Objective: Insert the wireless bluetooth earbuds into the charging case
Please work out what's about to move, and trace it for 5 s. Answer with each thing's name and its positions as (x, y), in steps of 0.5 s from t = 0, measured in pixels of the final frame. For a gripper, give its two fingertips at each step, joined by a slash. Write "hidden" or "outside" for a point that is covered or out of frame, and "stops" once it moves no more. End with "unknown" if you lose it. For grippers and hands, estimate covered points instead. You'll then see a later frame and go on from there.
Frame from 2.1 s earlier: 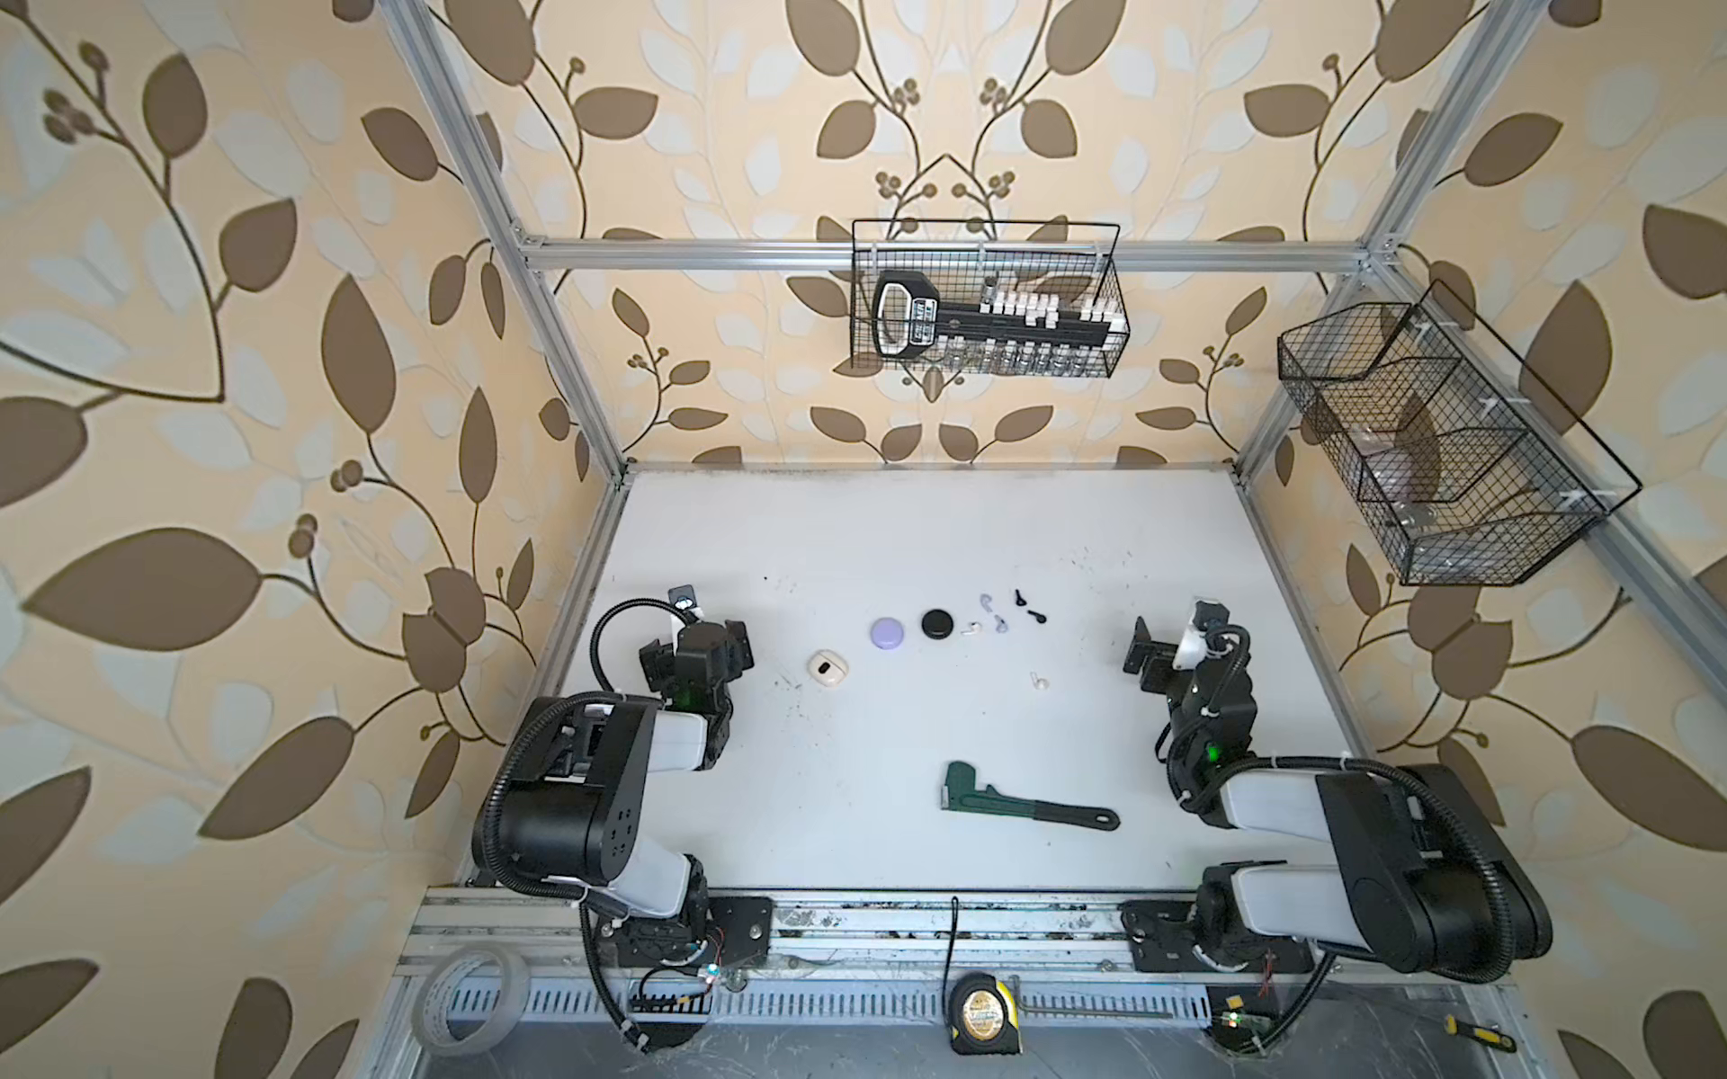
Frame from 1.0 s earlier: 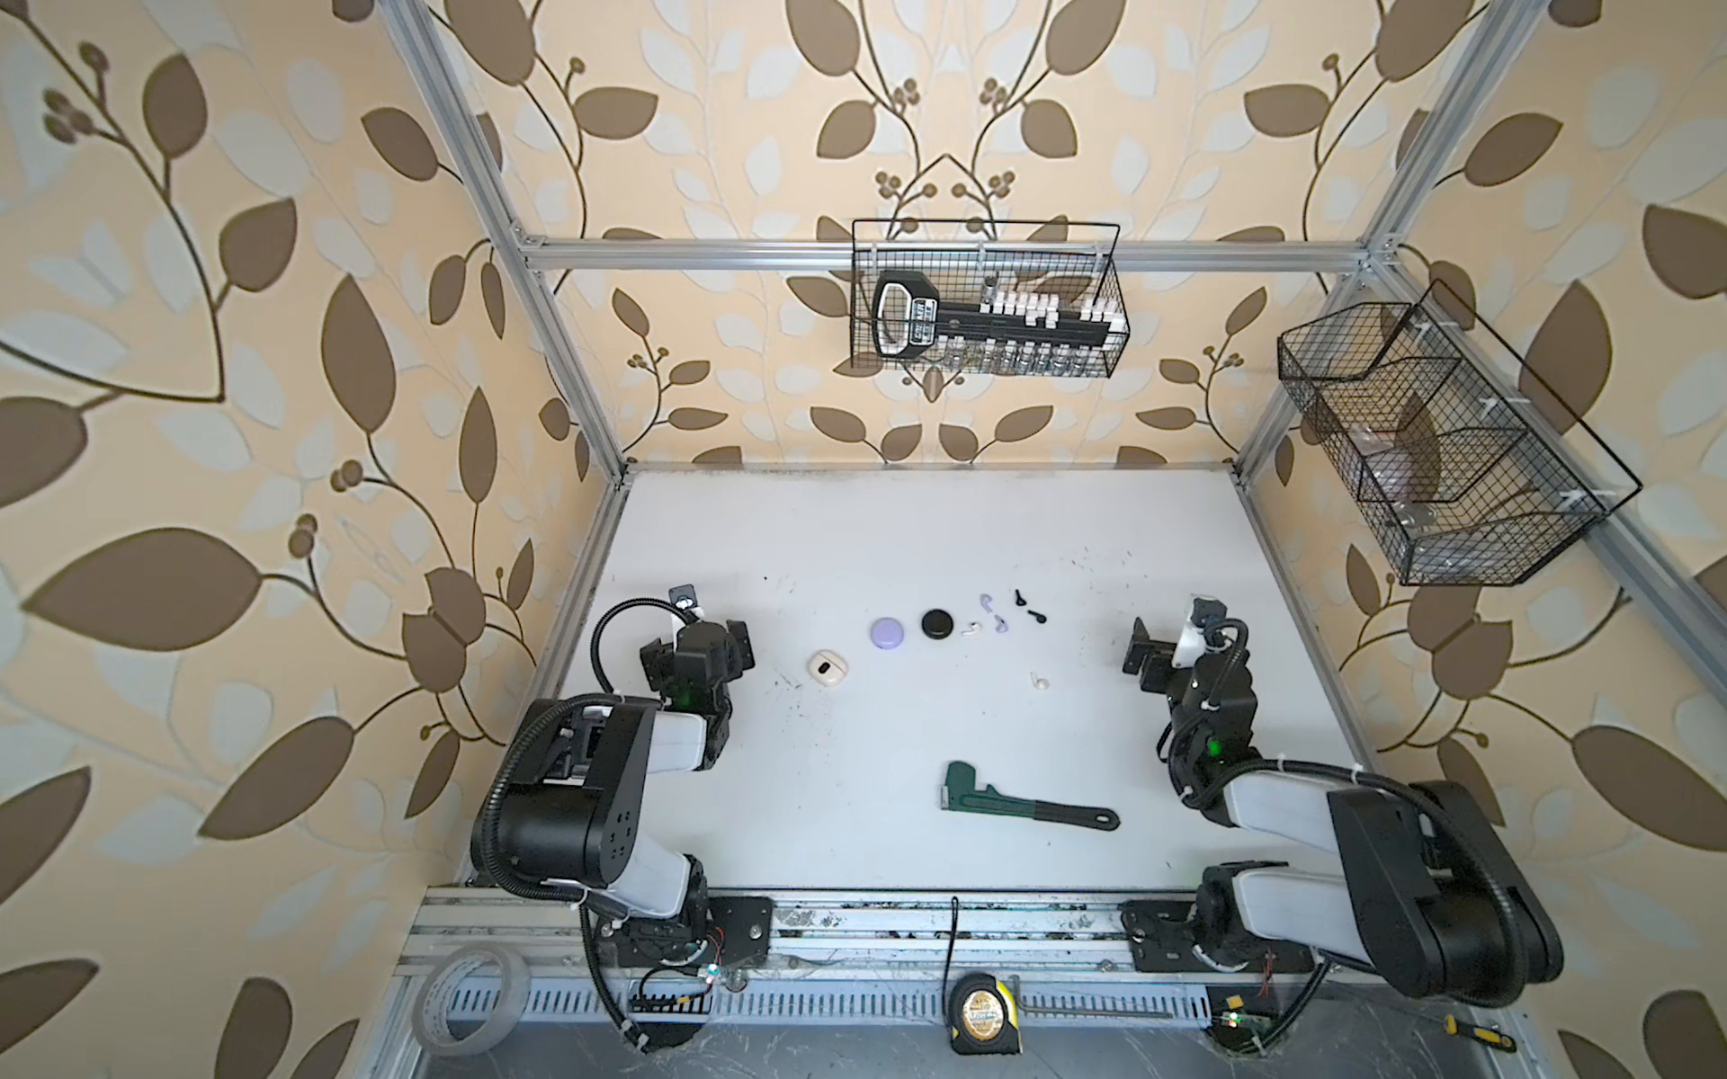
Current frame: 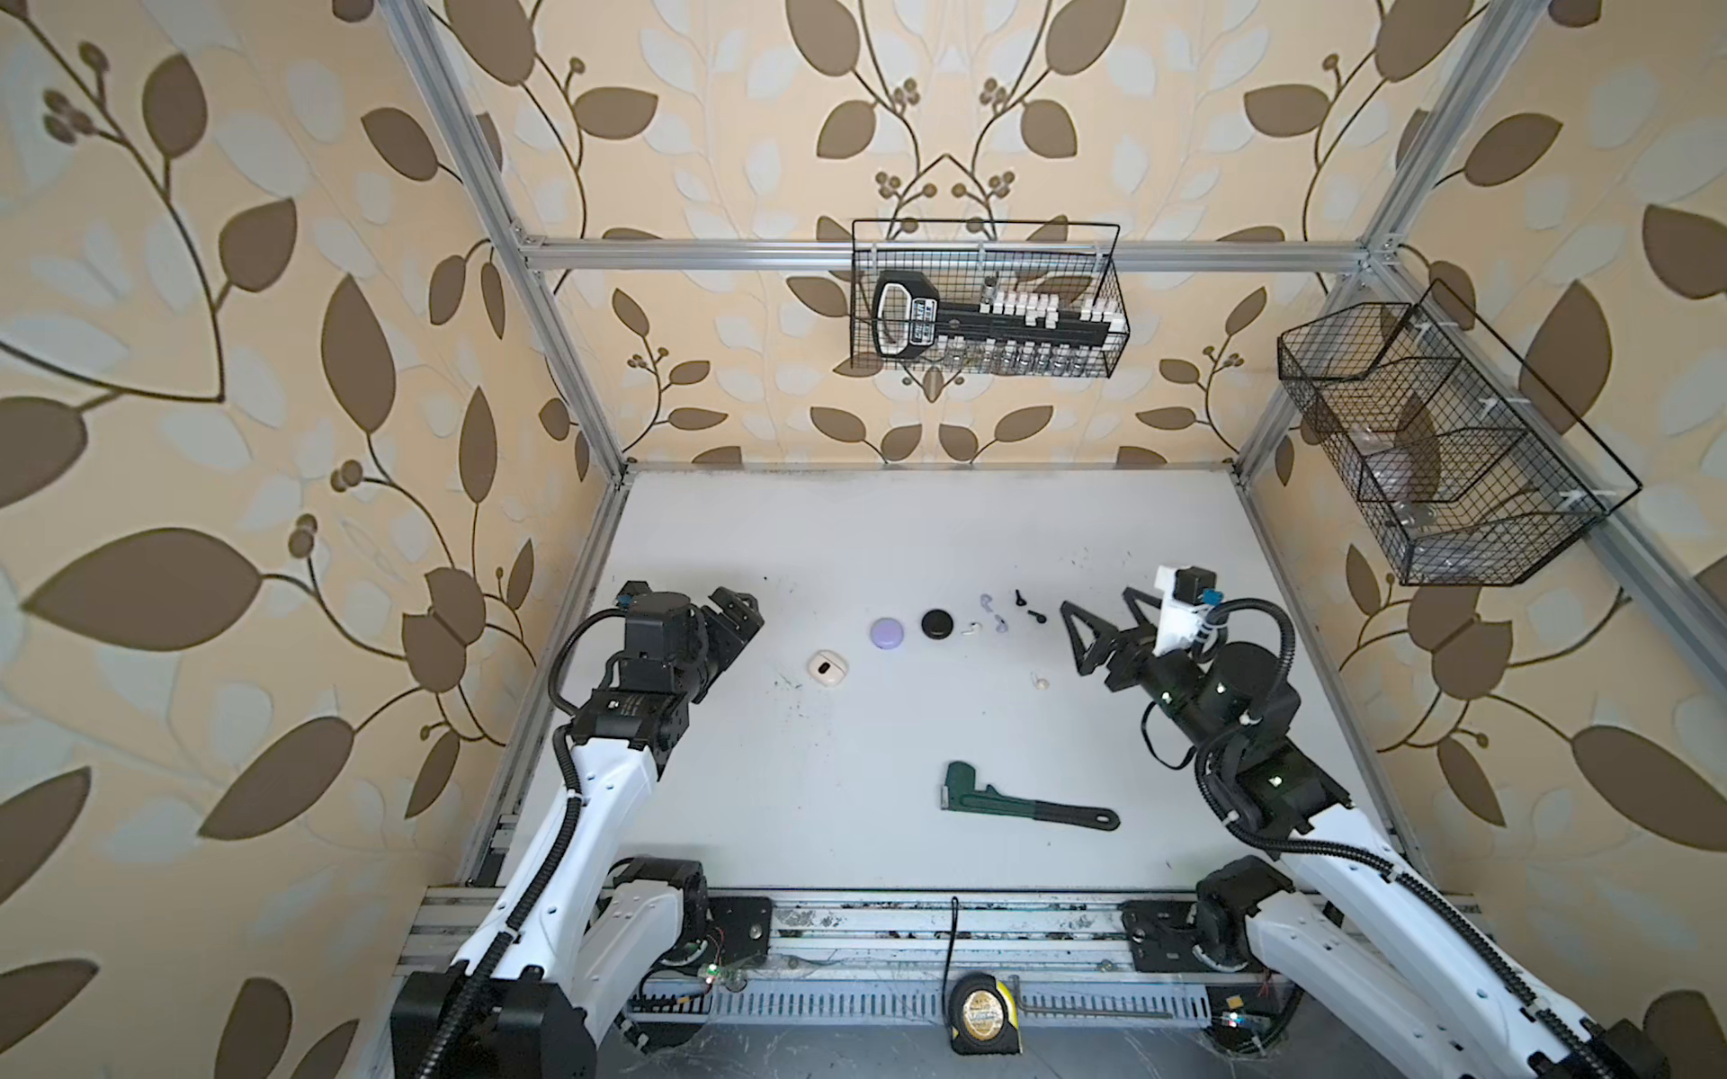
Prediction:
pale pink charging case: (826, 666) (826, 666) (826, 666) hidden hidden hidden hidden hidden hidden (900, 614) (909, 625)
robot's left gripper: (707, 650)/(749, 600) (694, 664)/(734, 615) (680, 663)/(721, 613) (681, 670)/(724, 619) (681, 671)/(723, 620) (681, 671)/(724, 620) (681, 671)/(724, 620) (721, 677)/(761, 630) (756, 657)/(797, 631) (766, 585)/(808, 575) (826, 589)/(855, 612)
robot's right gripper: (1065, 606)/(1123, 594) (910, 682)/(959, 632) (822, 680)/(864, 631) (803, 682)/(839, 641) (811, 684)/(833, 656) (813, 682)/(832, 658) (815, 683)/(832, 661) (858, 697)/(874, 674) (888, 685)/(904, 656) (890, 632)/(903, 602) (887, 632)/(900, 601)

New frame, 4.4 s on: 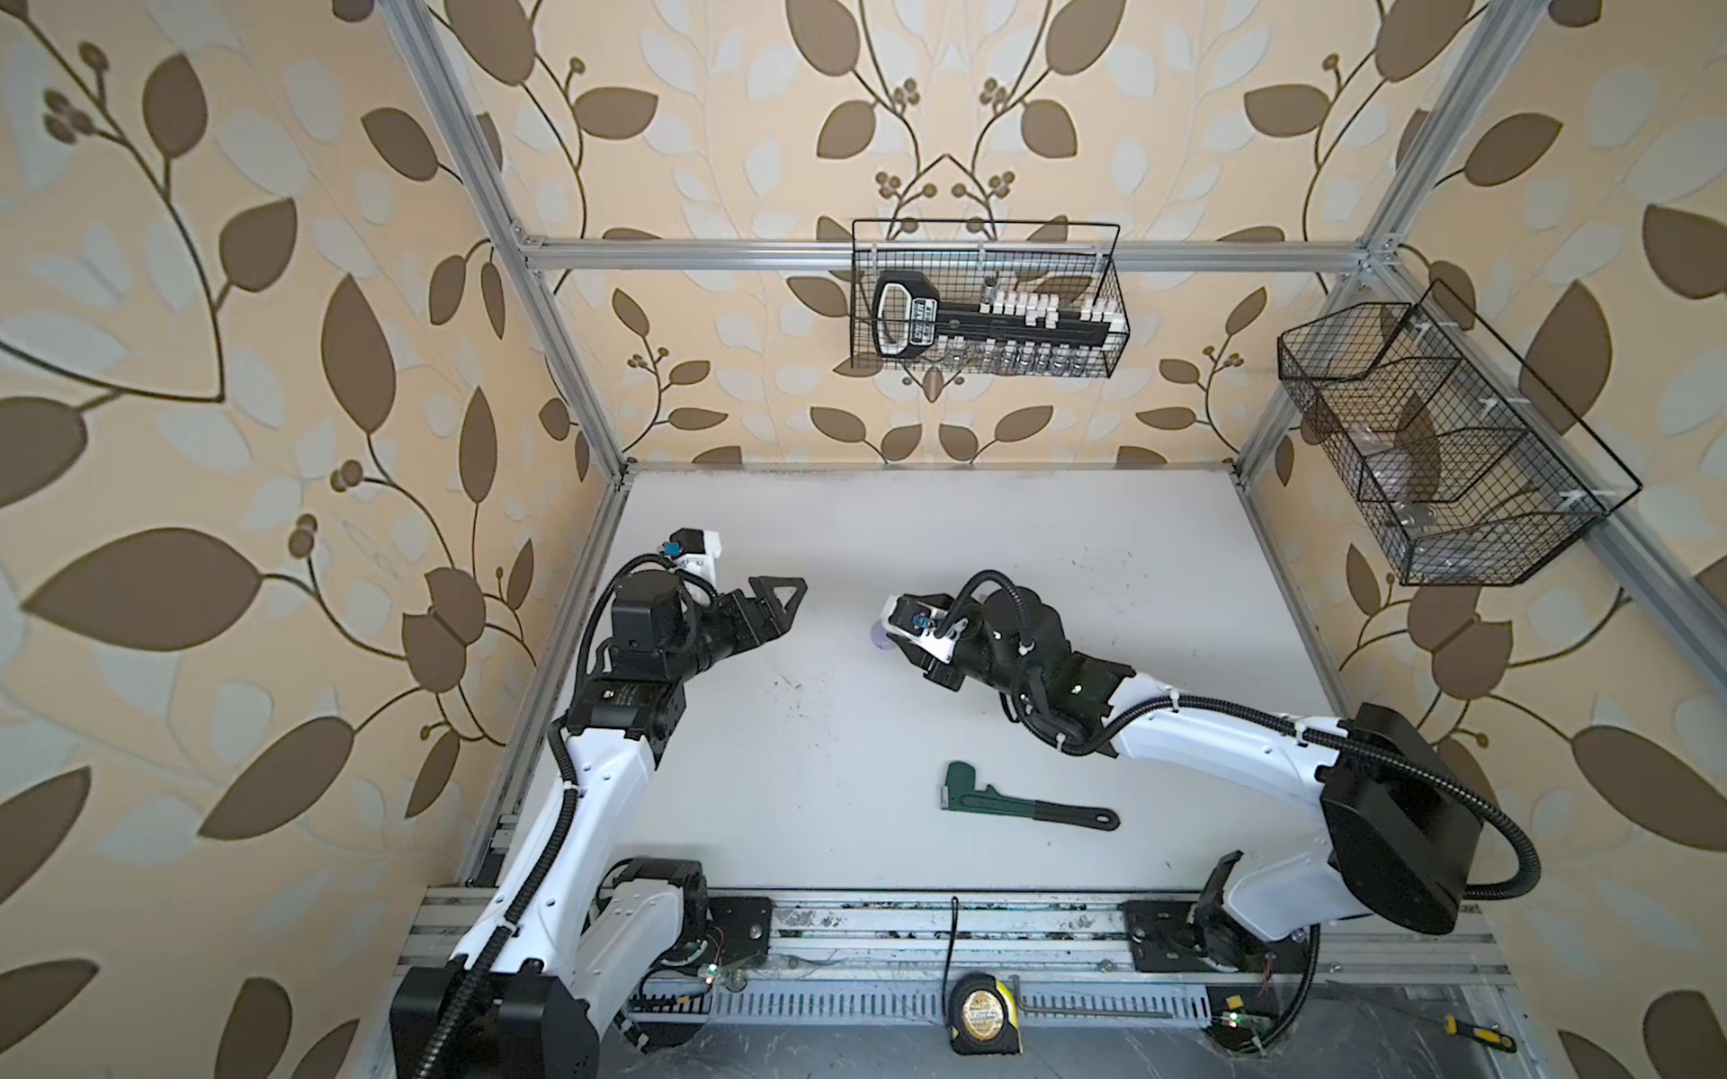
pale pink charging case: (899, 612) (907, 623) (915, 633) (917, 642) (910, 650) (904, 655) (903, 654) (902, 653) (902, 652) (903, 661) (899, 710)
robot's left gripper: (758, 601)/(802, 585) (805, 579)/(836, 594) (858, 619)/(883, 644) (882, 641)/(900, 666) (885, 646)/(900, 668) (889, 650)/(902, 671) (892, 653)/(904, 673) (895, 655)/(906, 672) (898, 653)/(906, 666) (900, 661)/(906, 676) (900, 707)/(903, 728)
robot's right gripper: (890, 633)/(904, 603) (884, 636)/(897, 605) (907, 642)/(921, 610) (907, 656)/(921, 622) (893, 675)/(904, 639) (886, 679)/(896, 644) (883, 678)/(895, 642) (881, 678)/(892, 643) (882, 673)/(894, 638) (896, 692)/(918, 639) (936, 729)/(957, 675)

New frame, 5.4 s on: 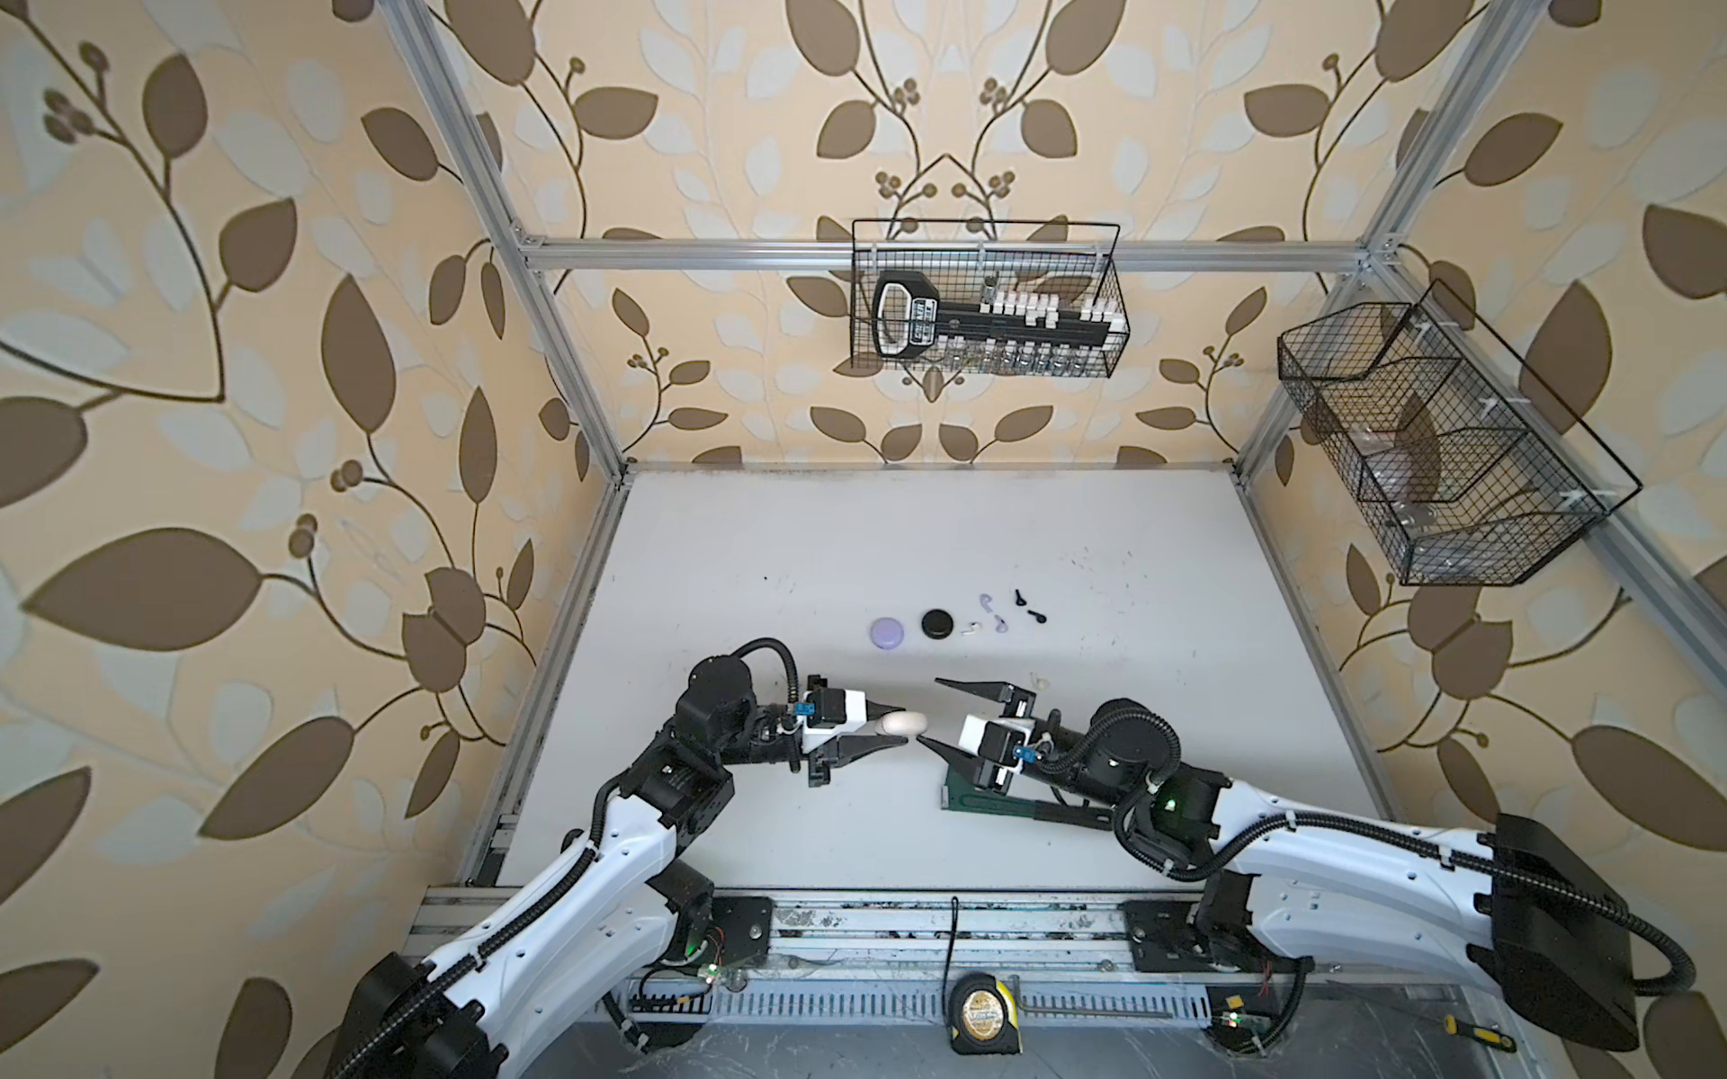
robot's right gripper: (919, 737)/(935, 684) (913, 733)/(928, 687) (917, 717)/(933, 678) (922, 698)/(941, 660) (941, 663)/(968, 626) (938, 692)/(964, 643) (916, 737)/(934, 686) (910, 719)/(924, 681) stops

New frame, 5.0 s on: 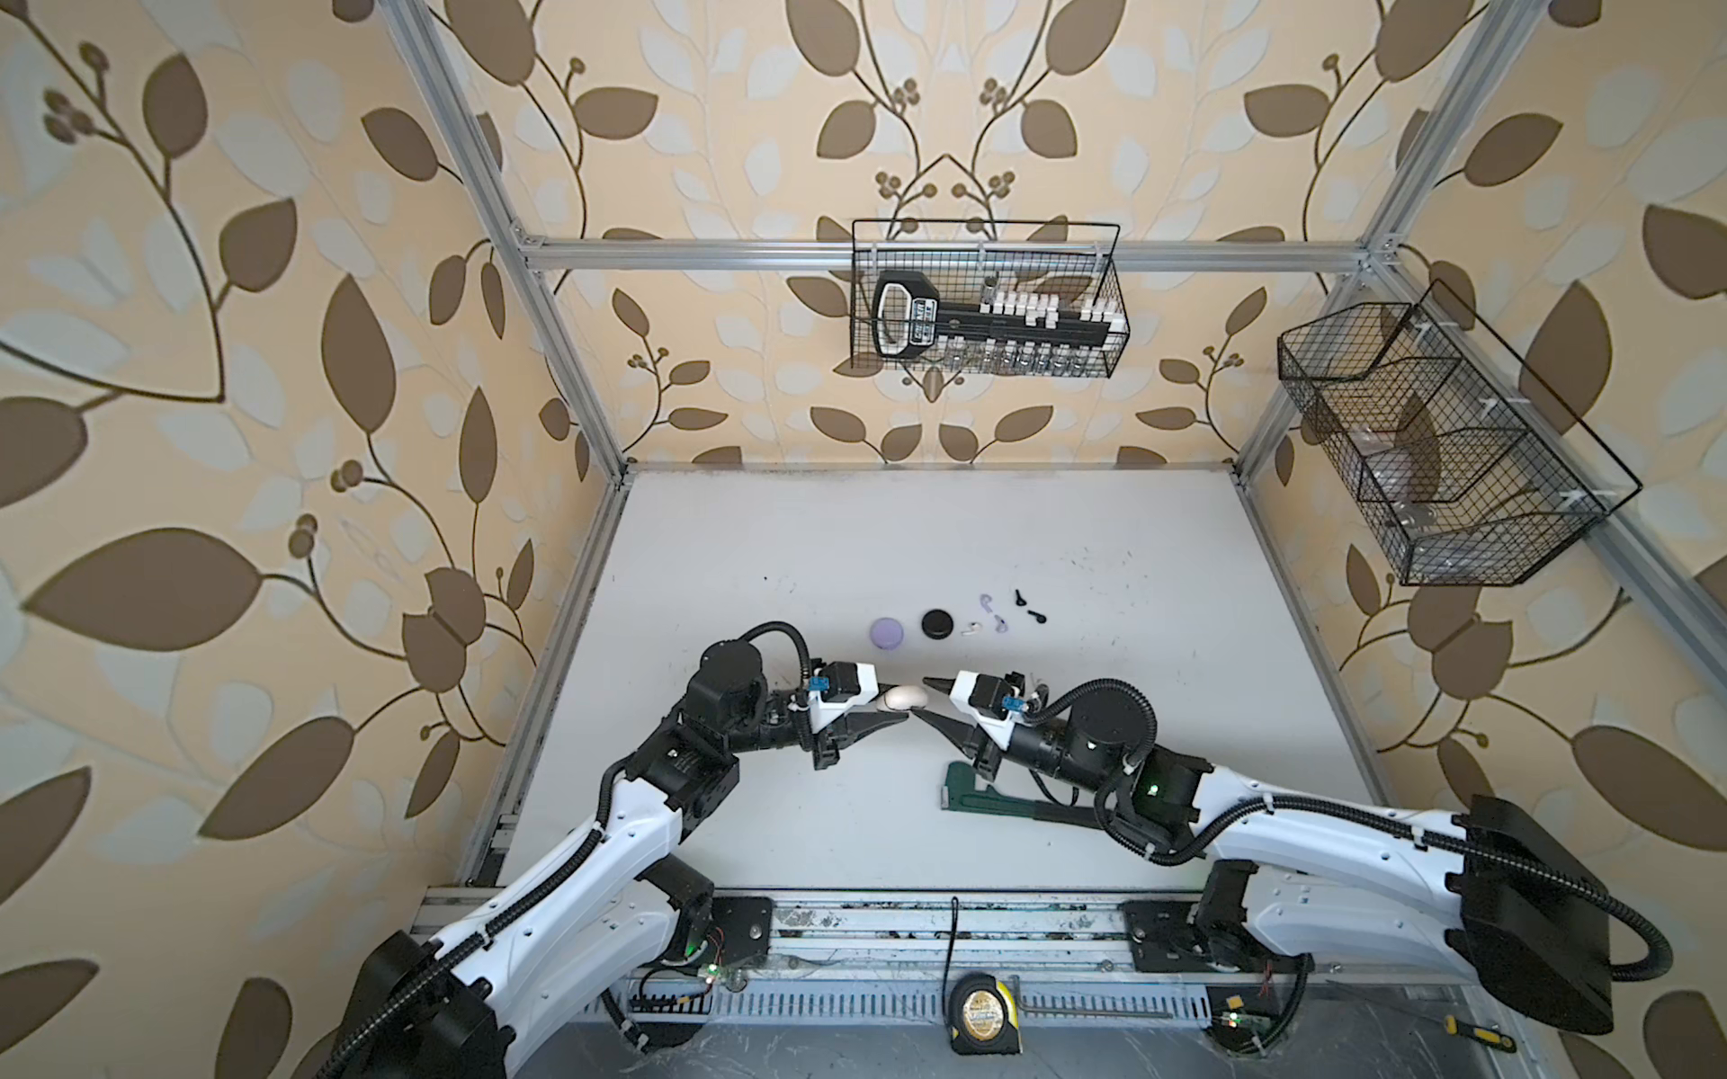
robot's right gripper: (914, 706)/(925, 681) (920, 687)/(932, 663) (920, 686)/(932, 661) (920, 684)/(938, 652) (934, 667)/(973, 618) (1022, 655)/(1062, 648) (1043, 710)/(1057, 712) (1037, 701)/(1043, 703) (1043, 682)/(1045, 683) (1039, 665)/(1042, 665) (1022, 646)/(1035, 649)

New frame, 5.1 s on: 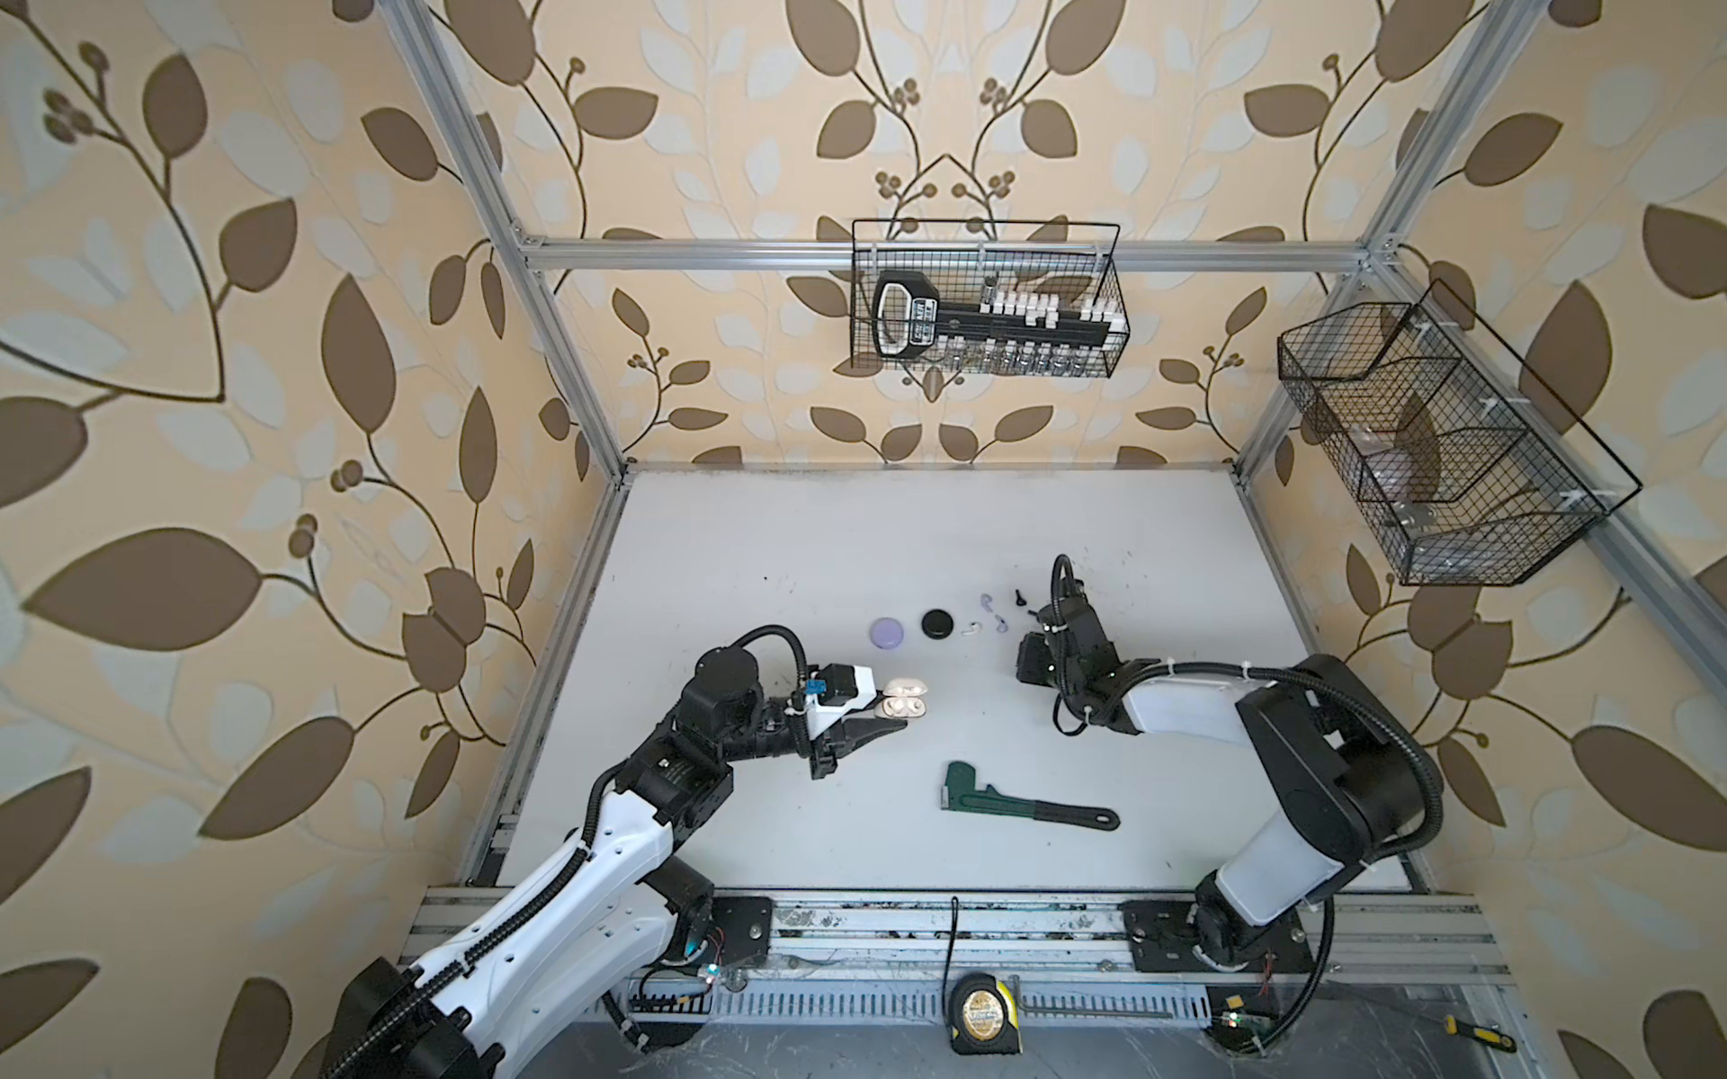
pale pink charging case: (904, 699) (901, 696) (901, 696) (901, 696) (901, 696) (901, 696) (902, 696) (901, 682) (898, 651) (902, 635) (907, 652)
robot's left gripper: (901, 702)/(904, 722) (899, 701)/(903, 721) (899, 701)/(903, 720) (899, 701)/(903, 720) (899, 701)/(903, 720) (899, 701)/(903, 721) (899, 701)/(904, 721) (899, 692)/(904, 711) (899, 650)/(907, 665) (902, 644)/(910, 660) (909, 658)/(916, 675)
robot's right gripper: (1022, 647)/(1039, 650) (1012, 640)/(1043, 640) (996, 657)/(1025, 653) (999, 666)/(1022, 663) (1004, 665)/(1019, 664) (1004, 665)/(1020, 663) (1006, 663)/(1015, 662) (1008, 649)/(1017, 648) (1017, 587)/(1026, 587) (1002, 612)/(1010, 610) (944, 637)/(952, 633)

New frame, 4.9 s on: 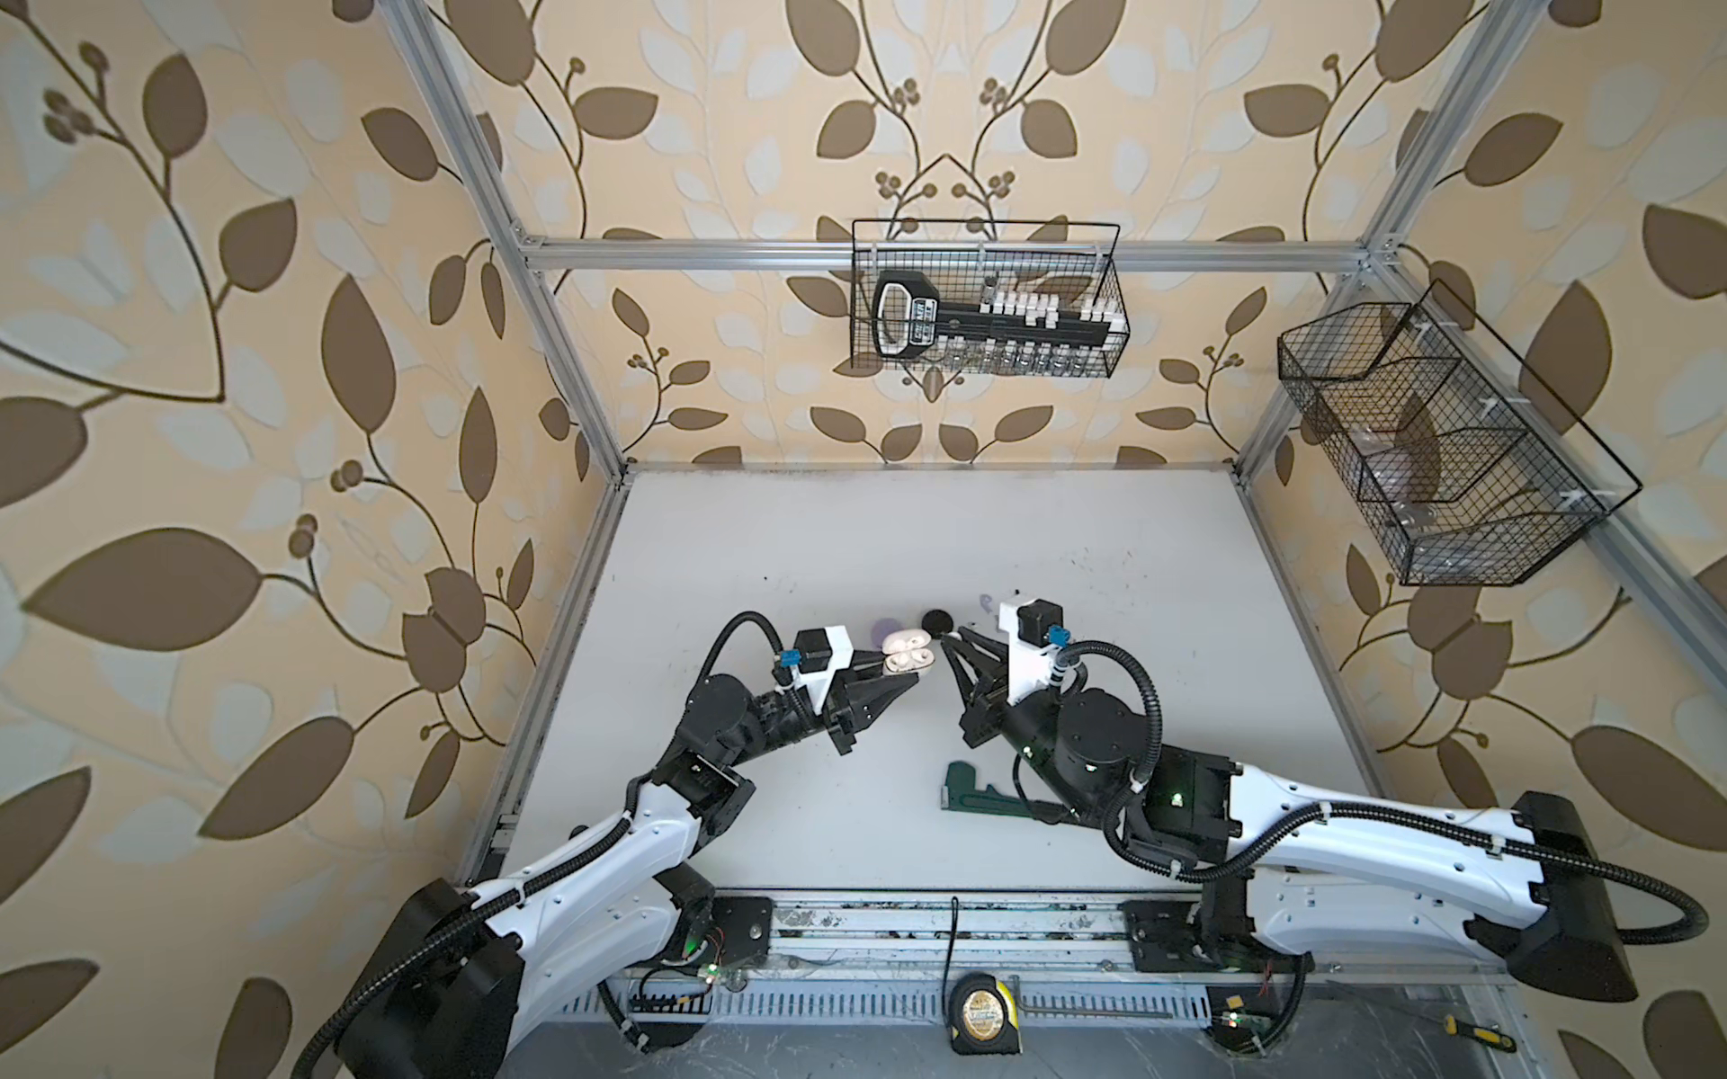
pale pink charging case: (907, 650) (909, 662) (905, 666) (904, 666) (900, 667) (897, 669) (894, 669) (896, 676) (901, 685) stops
pale pink earbud: (950, 634) (938, 629) (932, 652) (922, 655) (917, 654) (913, 653) (912, 657) (914, 668) (920, 677) stops
robot's left gripper: (908, 657)/(915, 674) (909, 667)/(916, 685) (907, 672)/(914, 691) (907, 672)/(914, 691) (904, 675)/(911, 694) (903, 674)/(910, 693) (901, 676)/(907, 694) (901, 682)/(908, 700) stops
robot's right gripper: (946, 639)/(954, 635) (932, 632)/(940, 627) (925, 661)/(932, 655) (916, 661)/(924, 655) (917, 653)/(924, 647) (908, 658)/(915, 651) (908, 661)/(915, 654) (910, 675)/(917, 668) (915, 684)/(922, 677) (921, 692)/(928, 686) (918, 698)/(924, 691)

